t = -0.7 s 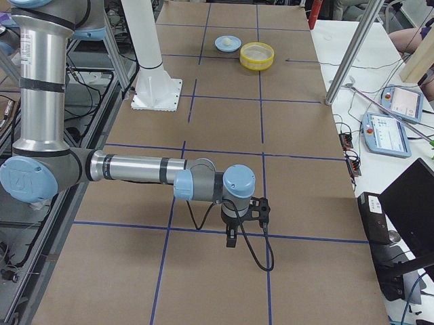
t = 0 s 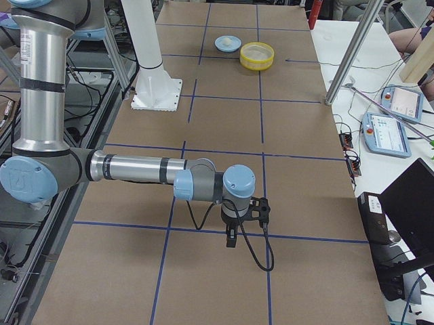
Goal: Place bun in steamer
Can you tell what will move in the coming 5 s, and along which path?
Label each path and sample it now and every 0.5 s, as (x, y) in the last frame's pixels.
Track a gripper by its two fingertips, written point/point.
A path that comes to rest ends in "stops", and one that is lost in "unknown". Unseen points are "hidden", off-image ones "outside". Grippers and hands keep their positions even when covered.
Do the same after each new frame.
white bun: (227, 41) (227, 41) (227, 41) (227, 41) (227, 41) (227, 41) (227, 41) (227, 41) (227, 41) (233, 41) (241, 41)
right gripper: outside outside (243, 19)/(243, 17) (239, 24)/(239, 22) (233, 32)/(233, 29) (226, 40)/(228, 36) (224, 43)/(226, 39) (224, 44)/(226, 40) (224, 44)/(226, 40) (231, 43)/(232, 40) (240, 43)/(240, 39)

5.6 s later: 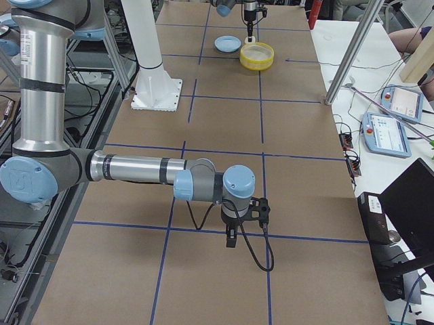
white bun: (250, 41) (252, 46) (254, 51) (254, 55) stops
right gripper: (250, 42)/(250, 39) (252, 47)/(252, 44) (254, 53)/(254, 49) (254, 57)/(254, 53) (256, 53)/(257, 49) (262, 47)/(262, 43) outside outside outside outside outside

